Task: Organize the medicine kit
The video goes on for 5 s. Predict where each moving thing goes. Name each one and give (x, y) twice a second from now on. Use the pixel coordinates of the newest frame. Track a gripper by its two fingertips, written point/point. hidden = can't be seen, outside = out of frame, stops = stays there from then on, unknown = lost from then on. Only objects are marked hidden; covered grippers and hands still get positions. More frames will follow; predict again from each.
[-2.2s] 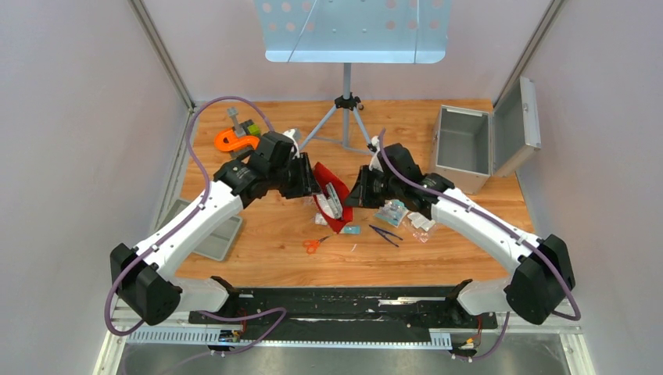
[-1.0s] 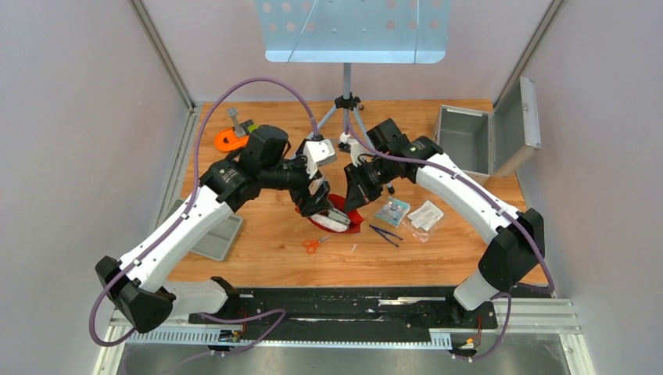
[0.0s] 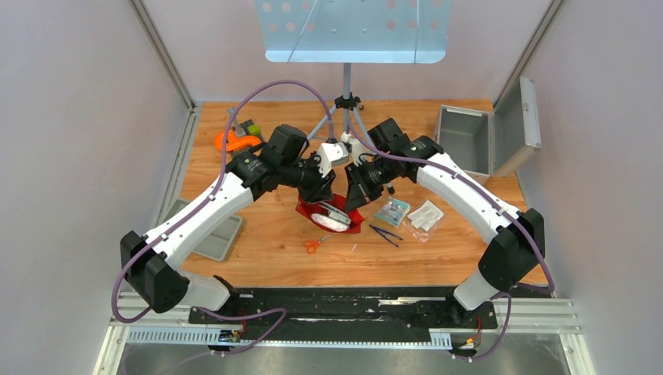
red first-aid pouch: (329, 214) (327, 211) (318, 201) (298, 183) (285, 174) (280, 176) (284, 178) stops
robot's left gripper: (331, 192)/(333, 198) (332, 195)/(332, 195) (320, 188)/(320, 188) (286, 168)/(286, 168) (277, 165)/(277, 165) (267, 163)/(267, 163) (277, 171)/(277, 171) stops
robot's right gripper: (346, 209)/(347, 209) (347, 209)/(347, 208) (349, 196)/(369, 189) (392, 190)/(404, 193) (358, 215)/(367, 216) (340, 216)/(359, 216) (354, 207)/(371, 210) (388, 200)/(400, 207) (380, 215)/(390, 220) (381, 201)/(393, 206) (381, 210)/(391, 215)

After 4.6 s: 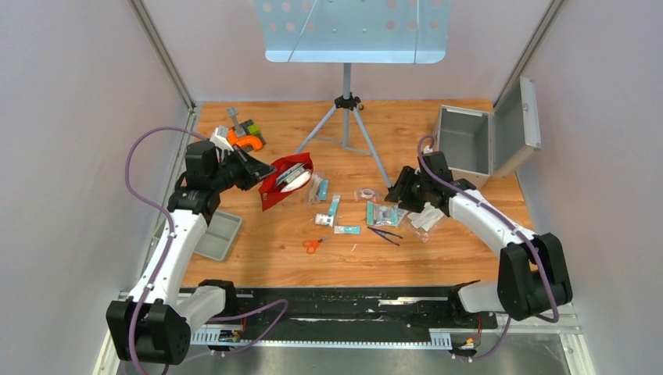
red first-aid pouch: (286, 179) (286, 180) (286, 181) (286, 181) (285, 183) (283, 184) (281, 184) (279, 185) (281, 187) (288, 190) (292, 192)
small white bottle: (323, 220) (323, 220) (323, 220) (323, 220) (323, 220) (323, 220) (323, 220) (323, 220) (318, 211) (307, 194) (293, 186)
clear zip bag with teal strip: (383, 214) (378, 213) (372, 211) stops
robot's left gripper: (274, 168)/(274, 168) (274, 168)/(274, 168) (274, 169)/(274, 169) (274, 169)/(274, 169) (273, 172)/(273, 172) (272, 172)/(272, 172) (272, 172)/(272, 172) (270, 173)/(270, 173) (270, 174)/(270, 174) (279, 180)/(279, 180) (286, 178)/(286, 178)
robot's right gripper: (386, 199)/(397, 205) (379, 211)/(388, 216) (367, 213)/(377, 216) (370, 206)/(380, 209) (369, 206)/(380, 208) (374, 209)/(386, 211) (340, 219)/(356, 214) (322, 225)/(335, 215) (329, 222)/(333, 219) (334, 188)/(339, 187) (290, 194)/(294, 193)

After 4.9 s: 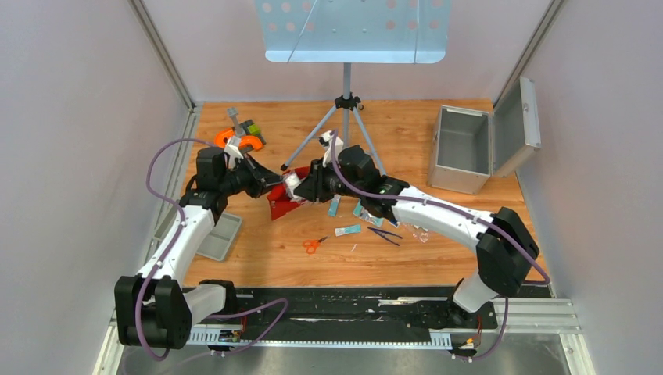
small white bottle: (293, 185) (291, 186) (289, 186) (287, 186) (286, 187) (285, 187) (286, 185) (287, 186) hidden (316, 220) (328, 233)
robot's right gripper: (296, 190)/(299, 189) (284, 192)/(288, 191) (283, 193)/(289, 190) (285, 191)/(290, 188) (285, 195)/(290, 190) (280, 196)/(284, 190) (281, 191)/(285, 185) (277, 191)/(287, 179) (280, 196)/(295, 178) (287, 200)/(305, 186) (319, 201)/(338, 193)

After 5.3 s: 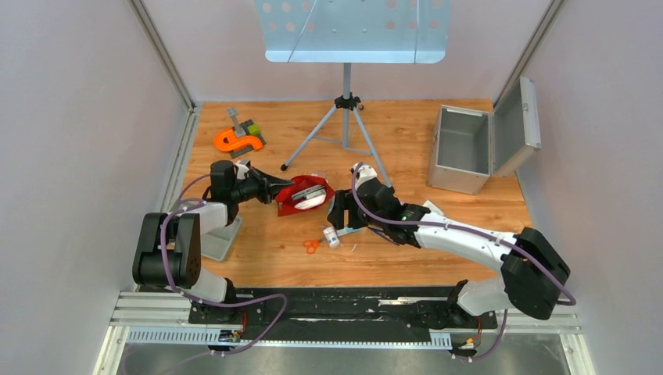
red first-aid pouch: (305, 195) (303, 196) (301, 198) (300, 200) (299, 205) (298, 209) (297, 211) (298, 210) (300, 207) stops
small white bottle: (331, 237) (331, 237) (331, 237) (331, 237) (331, 237) (331, 237) (331, 237) (331, 237) (331, 238) (331, 238) (313, 202)
robot's left gripper: (294, 183)/(294, 183) (294, 186)/(294, 186) (293, 187)/(293, 187) (291, 188)/(291, 187) (281, 187)/(296, 180) (281, 194)/(292, 196) (292, 202)/(292, 202) (296, 200)/(296, 200) stops
robot's right gripper: (329, 217)/(349, 213) (321, 195)/(328, 197) (326, 198)/(328, 199) (322, 191)/(323, 191) (320, 200)/(321, 200) (319, 198)/(320, 198) (320, 200)/(320, 200) (331, 199)/(344, 198) (332, 229)/(345, 228) (327, 237)/(335, 236) (319, 207)/(321, 207)

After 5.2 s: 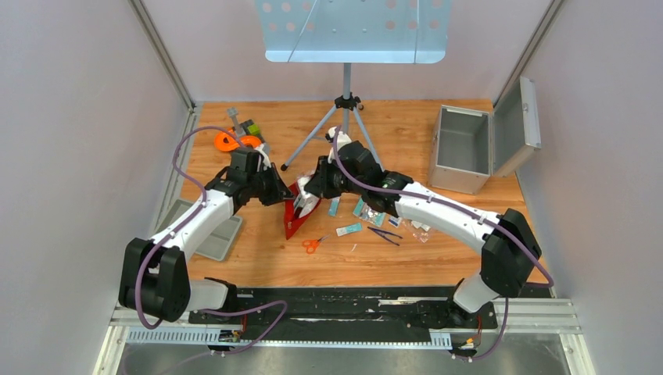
small white bottle: (305, 186) (306, 199) (301, 201) (301, 205) (303, 209) (306, 203) (306, 206) stops
robot's right gripper: (306, 188)/(309, 187) (309, 199)/(311, 199) (302, 198)/(304, 197) (303, 206)/(305, 205) (297, 216)/(307, 210) (298, 205)/(313, 194) (305, 190)/(314, 187) (306, 204)/(309, 203) (310, 199)/(314, 199) (307, 198)/(310, 198) (304, 209)/(307, 208)

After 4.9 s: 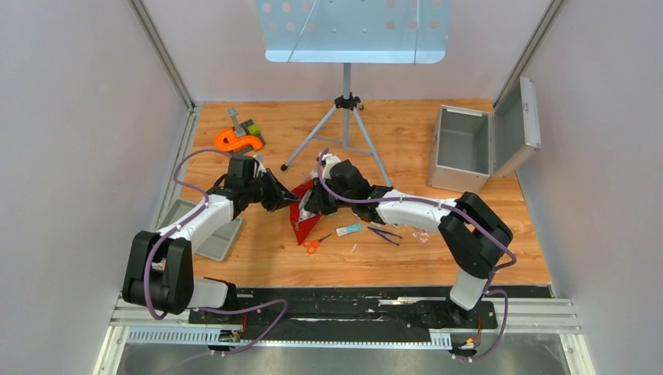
robot's left gripper: (299, 199)/(299, 199) (299, 197)/(299, 197) (301, 197)/(301, 197) (302, 198)/(302, 198) (306, 193)/(313, 189) (312, 193)/(319, 191) (327, 196)/(332, 194) (287, 191)/(302, 193) (280, 206)/(293, 205) (292, 206)/(295, 206) (298, 204)/(298, 204)
robot's right gripper: (305, 208)/(307, 207) (307, 197)/(314, 195) (330, 191)/(339, 191) (328, 205)/(335, 205) (327, 202)/(328, 202) (324, 201)/(325, 201) (324, 201)/(325, 201) (335, 197)/(336, 197) (335, 197)/(336, 197) (335, 198)/(336, 198) (330, 195)/(339, 197)

